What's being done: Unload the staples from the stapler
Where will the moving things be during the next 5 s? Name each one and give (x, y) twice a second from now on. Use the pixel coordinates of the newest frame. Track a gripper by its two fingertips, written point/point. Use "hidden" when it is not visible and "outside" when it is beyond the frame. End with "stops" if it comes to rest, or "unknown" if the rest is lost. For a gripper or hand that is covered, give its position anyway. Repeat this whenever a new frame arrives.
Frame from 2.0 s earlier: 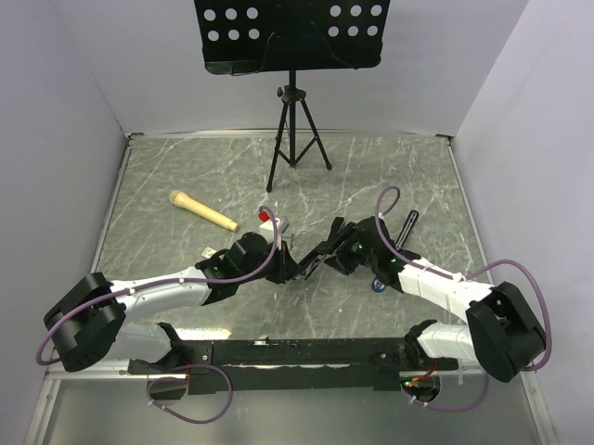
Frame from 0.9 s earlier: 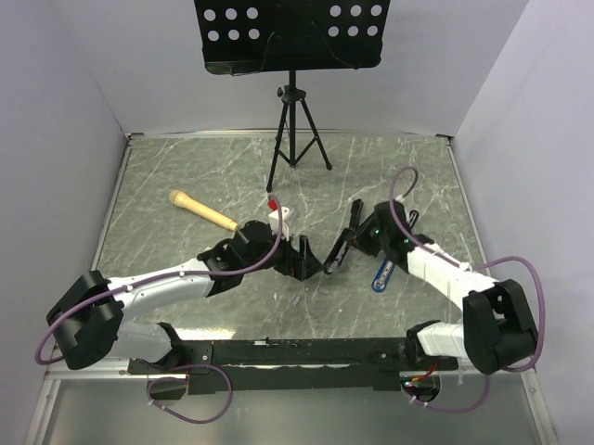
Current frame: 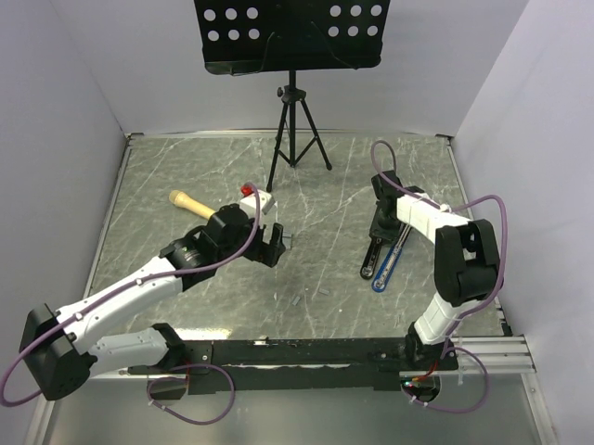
small grey staple tray: (287, 241) (287, 241) (287, 241) (287, 241) (287, 241) (287, 241) (287, 241) (287, 241) (287, 246) (281, 261) (278, 267)
robot's left gripper: (256, 233)/(284, 247) (238, 231)/(268, 238) (239, 214)/(256, 213) (214, 225)/(234, 224) (209, 221)/(230, 220) (208, 221)/(229, 219) (208, 220)/(228, 219) (207, 220)/(228, 219) (206, 220)/(227, 219) (200, 220)/(221, 217) (186, 215)/(209, 211)
robot's right gripper: (377, 241)/(382, 243) (371, 228)/(387, 233) (324, 246)/(341, 248) (276, 232)/(300, 232) (276, 241)/(299, 241) (276, 239)/(296, 237) (276, 235)/(291, 232) (278, 237)/(288, 233) (276, 243)/(285, 239) (265, 263)/(275, 255) (280, 265)/(298, 259)

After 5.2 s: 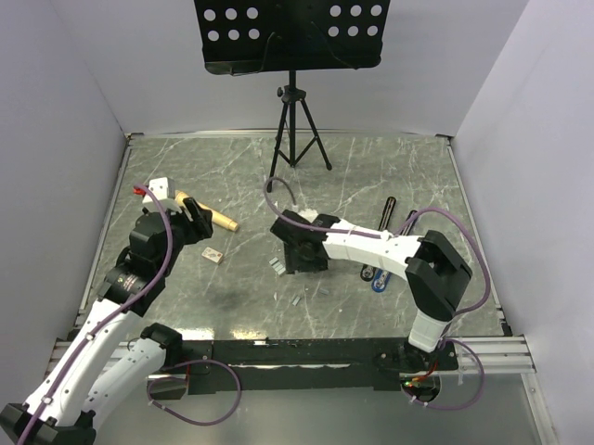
robot's left gripper: (186, 215)/(210, 211) (187, 215)/(210, 211) (188, 215)/(211, 212) (188, 215)/(211, 212) (188, 215)/(211, 211) (187, 215)/(211, 211) (171, 213)/(195, 209) (167, 212)/(192, 207) stops
robot's right gripper: (294, 272)/(314, 270) (319, 290)/(337, 295) (317, 289)/(331, 294) (319, 291)/(332, 296) (318, 288)/(327, 290) (314, 282)/(321, 281) (290, 259)/(296, 256) (275, 258)/(281, 254) (272, 262)/(278, 257) stops

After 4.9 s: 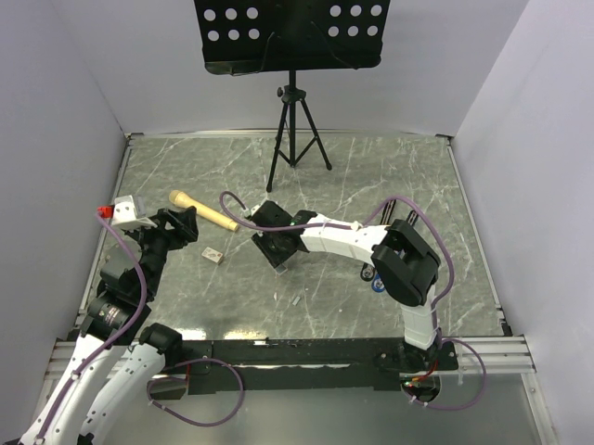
robot's right gripper: (273, 263)/(279, 257) (275, 266)/(281, 260) (274, 267)/(282, 260) (272, 261)/(281, 254) (287, 291)/(297, 282) (284, 297)/(295, 287) (287, 300)/(298, 290) (291, 305)/(302, 295) (293, 303)/(299, 297) (286, 295)/(292, 290) (281, 272)/(288, 267)

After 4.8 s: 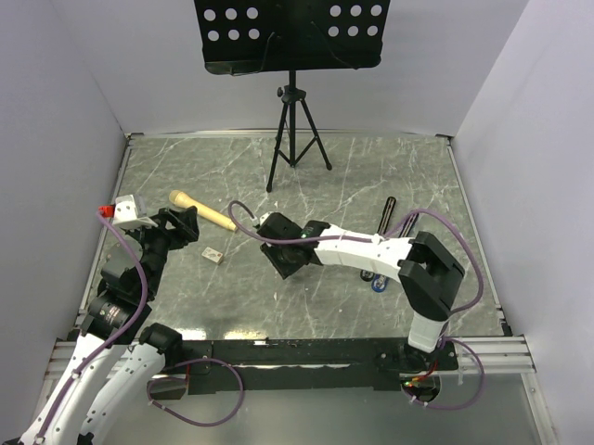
robot's left gripper: (168, 211)/(194, 206) (167, 211)/(194, 206) (167, 211)/(194, 206) (167, 211)/(194, 206) (167, 211)/(194, 206) (173, 218)/(205, 207) (157, 225)/(173, 205) (169, 245)/(172, 238) (184, 255)/(184, 255) (190, 257)/(190, 257) (195, 257)/(195, 257)
robot's right gripper: (282, 273)/(288, 268) (280, 272)/(287, 267) (282, 271)/(289, 266) (278, 268)/(286, 262) (278, 269)/(286, 262) (275, 269)/(291, 257) (272, 266)/(287, 255) (275, 271)/(291, 259) (274, 270)/(287, 260) (275, 269)/(282, 264) (263, 270)/(269, 264)

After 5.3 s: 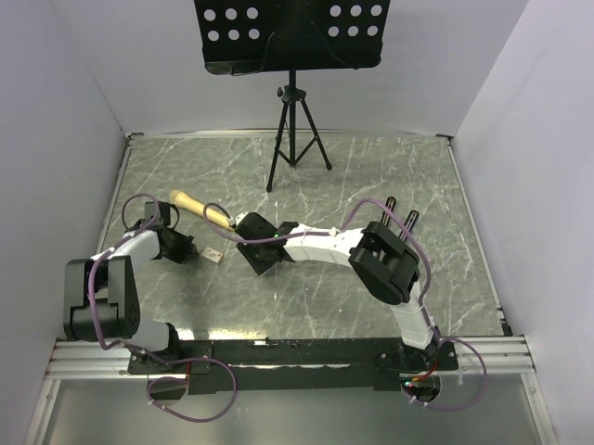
small white staple box: (213, 255) (214, 256) (222, 261) (226, 266) (227, 266) stops
robot's left gripper: (196, 254)/(196, 254) (203, 251)/(203, 251) (214, 260)/(214, 260) (213, 264)/(213, 264) (217, 261)/(217, 261) (209, 259)/(211, 257) (201, 264)/(209, 253) (207, 267)/(215, 258) (213, 267)/(220, 259) (220, 266)/(224, 262) (224, 265)/(227, 262)
robot's right gripper: (256, 269)/(263, 264) (256, 270)/(262, 264) (269, 275)/(275, 270) (268, 283)/(277, 274) (270, 283)/(278, 275) (264, 280)/(270, 274) (254, 280)/(263, 268) (255, 280)/(264, 269) (257, 278)/(263, 271) (255, 279)/(260, 272) (251, 279)/(256, 272)

